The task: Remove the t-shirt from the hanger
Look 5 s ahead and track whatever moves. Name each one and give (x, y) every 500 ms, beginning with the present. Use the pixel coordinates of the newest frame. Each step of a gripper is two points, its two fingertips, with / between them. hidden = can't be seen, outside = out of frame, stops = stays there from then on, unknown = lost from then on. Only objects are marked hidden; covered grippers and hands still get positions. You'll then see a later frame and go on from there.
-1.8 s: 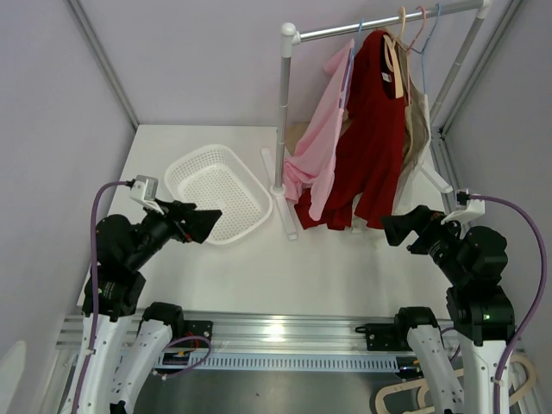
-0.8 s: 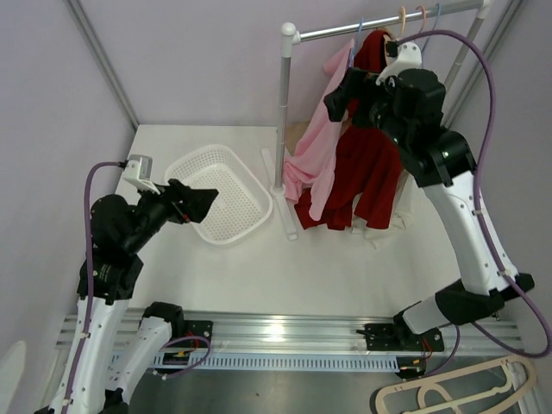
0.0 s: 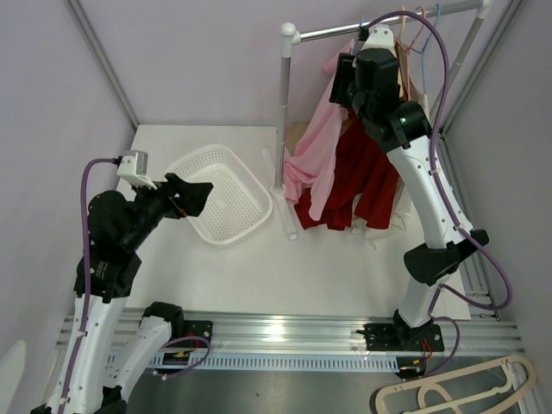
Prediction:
pink t-shirt: (319, 141) (322, 137) (325, 133) (322, 149) (315, 168) (311, 178) (305, 178) (308, 186) (307, 190) (305, 185) (308, 189)
blue wire hanger: (349, 67) (348, 69) (348, 66) (345, 94) (343, 128) (335, 145) (330, 128) (337, 113) (332, 110) (330, 108) (352, 102)
robot's left gripper: (183, 182)/(211, 183) (182, 183)/(210, 184) (184, 183)/(212, 185) (186, 179)/(215, 186) (220, 191)/(245, 216) (255, 211)/(279, 242) (253, 212)/(278, 247) (264, 217)/(290, 254) (274, 211)/(302, 243) (284, 222)/(298, 236) (291, 240)/(291, 240)
robot's right gripper: (335, 84)/(352, 86) (345, 81)/(345, 81) (344, 77)/(344, 77) (353, 93)/(353, 93) (332, 147)/(332, 147) (329, 152)/(329, 152) (311, 145)/(311, 145) (332, 121)/(332, 121) (321, 122)/(321, 122) (320, 121)/(320, 121) (343, 110)/(343, 110)

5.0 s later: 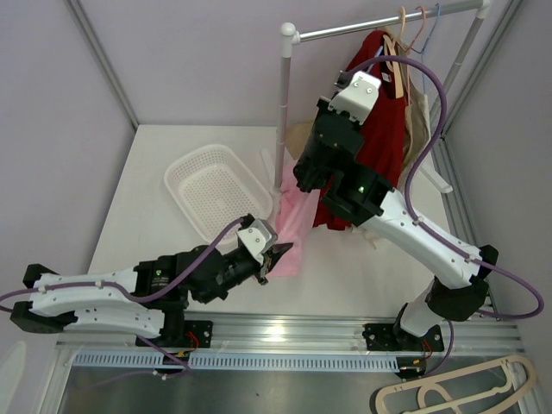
pink t-shirt: (309, 190) (315, 196) (314, 189) (293, 174) (284, 170) (253, 176) (185, 183) (184, 137) (208, 159) (216, 184) (217, 191)
blue wire hanger: (354, 102) (371, 94) (368, 89) (340, 105) (336, 147) (353, 145) (351, 114) (345, 93) (330, 92) (311, 98) (296, 101)
robot's left gripper: (292, 243)/(292, 243) (307, 266)/(307, 266) (303, 242)/(303, 242) (267, 168)/(267, 168) (290, 165)/(290, 165) (219, 106)/(219, 106) (169, 61)/(169, 61) (159, 29)/(159, 29) (196, 78)/(196, 78) (195, 122)/(202, 119) (183, 129)/(210, 118)
robot's right gripper: (347, 108)/(347, 108) (370, 95)/(370, 95) (354, 88)/(354, 88) (326, 80)/(326, 80) (340, 142)/(340, 142) (363, 124)/(363, 124) (354, 94)/(354, 94) (346, 74)/(346, 74) (334, 77)/(334, 77) (302, 92)/(307, 91) (310, 88)/(327, 83)

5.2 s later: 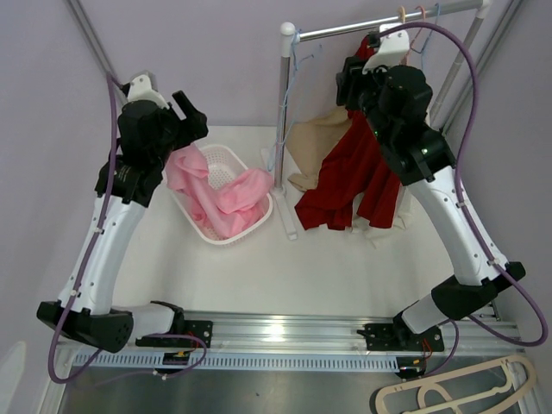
blue wire hanger: (291, 100) (292, 102) (306, 97) (304, 95) (304, 97) (306, 97) (300, 101) (299, 102) (300, 103) (296, 103) (303, 104)
dark red t-shirt: (362, 147) (362, 147) (362, 147) (362, 147) (362, 147) (362, 147) (363, 146) (361, 157) (355, 189) (349, 208) (345, 200)
beige plastic hanger: (393, 69) (393, 69) (393, 69) (393, 69) (393, 69) (393, 69) (392, 68) (386, 83) (374, 127) (389, 159) (379, 148)
robot's left gripper: (178, 127)/(205, 117) (203, 161)/(226, 153) (208, 184)/(233, 176) (208, 148)/(239, 142) (210, 150)/(241, 146) (210, 150)/(241, 147) (211, 149)/(243, 147) (211, 147)/(244, 148) (234, 163)/(268, 172) (282, 225)/(309, 248) (303, 245)/(327, 279)
robot's right gripper: (337, 75)/(356, 73) (357, 69)/(382, 68) (368, 69)/(393, 69) (385, 66)/(410, 68) (384, 73)/(407, 74) (390, 75)/(393, 75) (389, 74)/(393, 75) (393, 72)/(397, 72) (363, 137)/(367, 137) (384, 163)/(388, 165) (374, 148)/(378, 150)

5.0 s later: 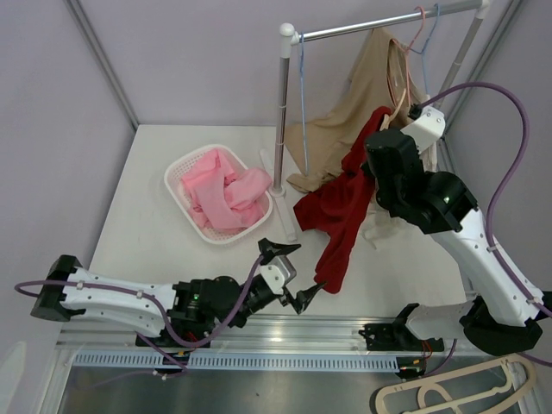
dark red t-shirt: (345, 200) (342, 198) (337, 198) (338, 212) (341, 219) (341, 216) (336, 212) (329, 219) (324, 228) (290, 237) (217, 224)
beige plastic hanger: (379, 148) (369, 142) (361, 141) (362, 141) (365, 137) (366, 134) (356, 137) (369, 148) (383, 159) (392, 134) (386, 104)
robot's left gripper: (302, 245)/(326, 279) (322, 244)/(347, 278) (340, 248)/(340, 248) (346, 276)/(346, 276) (347, 293)/(347, 293) (356, 304)/(356, 304) (352, 254)/(352, 254) (355, 202)/(355, 202) (346, 236)/(346, 236) (275, 205)/(275, 205) (204, 124)/(204, 124)
robot's right gripper: (375, 150)/(378, 151) (362, 145)/(366, 147) (351, 151)/(354, 152) (361, 137)/(365, 138) (359, 129)/(363, 131) (366, 120)/(370, 121) (354, 126)/(357, 128) (375, 177)/(379, 178) (387, 165)/(391, 166) (389, 120)/(393, 121) (383, 90)/(387, 90)

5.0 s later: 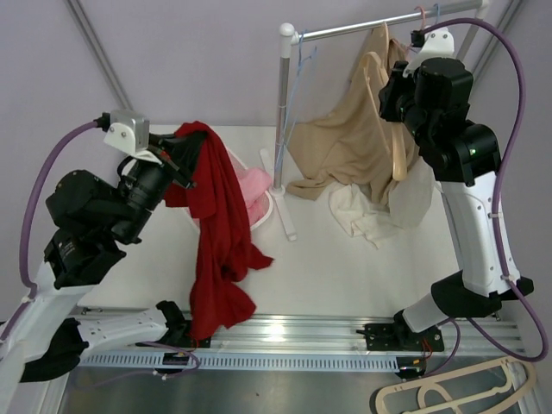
blue wire hanger: (295, 102) (299, 102) (298, 100) (300, 104) (308, 106) (308, 107) (305, 106) (301, 105) (295, 104) stops
dark red t-shirt: (217, 229) (205, 164) (196, 127) (215, 170) (221, 199) stops
beige plastic hanger: (386, 105) (382, 84) (377, 79) (374, 71) (381, 76) (377, 78) (359, 83) (347, 87) (338, 91) (328, 95) (327, 97)
robot's left gripper: (206, 128)/(206, 128) (196, 60)/(196, 60) outside (194, 84)/(194, 84) (210, 172)/(210, 172) (217, 197)/(223, 194) (189, 173)/(218, 159) (186, 170)/(215, 156) (187, 170)/(217, 157) (181, 165)/(214, 153) (197, 158)/(234, 152)
robot's right gripper: (383, 92)/(387, 92) (378, 71)/(382, 71) (373, 71)/(376, 71) (365, 87)/(368, 87) (367, 90)/(369, 90) (364, 93)/(366, 93) (342, 99)/(343, 99) (319, 113)/(324, 113) (316, 118)/(328, 116) (328, 110)/(356, 106) (366, 95)/(403, 96)

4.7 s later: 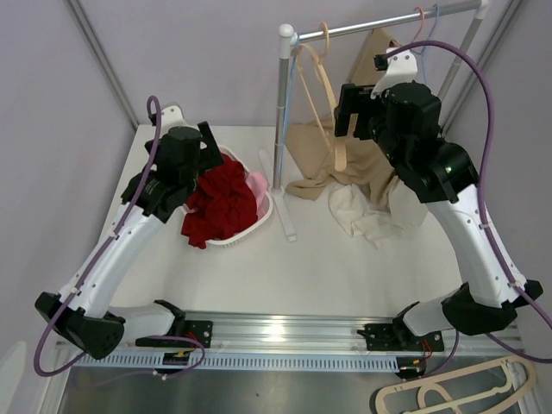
blue wire hanger: (287, 103) (295, 102) (302, 100) (304, 100) (301, 102) stops
tan t-shirt: (362, 134) (362, 134) (362, 134) (364, 134) (366, 134) (369, 135) (365, 162) (360, 185) (360, 191) (359, 185) (354, 200)
pink wire hanger: (407, 65) (407, 65) (407, 65) (407, 64) (408, 64) (408, 63) (409, 97) (411, 124) (413, 126) (412, 124) (405, 122)
robot's left gripper: (178, 160)/(212, 148) (234, 165)/(272, 167) (298, 179)/(335, 194) (309, 179)/(345, 196) (309, 178)/(344, 194) (308, 186)/(343, 204) (314, 211)/(348, 237) (334, 244)/(363, 279) (355, 240)/(382, 272) (371, 239)/(371, 239) (371, 262)/(371, 262)
robot's right gripper: (337, 109)/(373, 106) (382, 82)/(418, 85) (388, 87)/(420, 90) (395, 81)/(419, 83) (400, 81)/(400, 81) (403, 77)/(403, 77) (389, 119)/(389, 119) (416, 142)/(416, 142) (406, 142)/(406, 142) (405, 141)/(405, 141) (399, 133)/(399, 133)

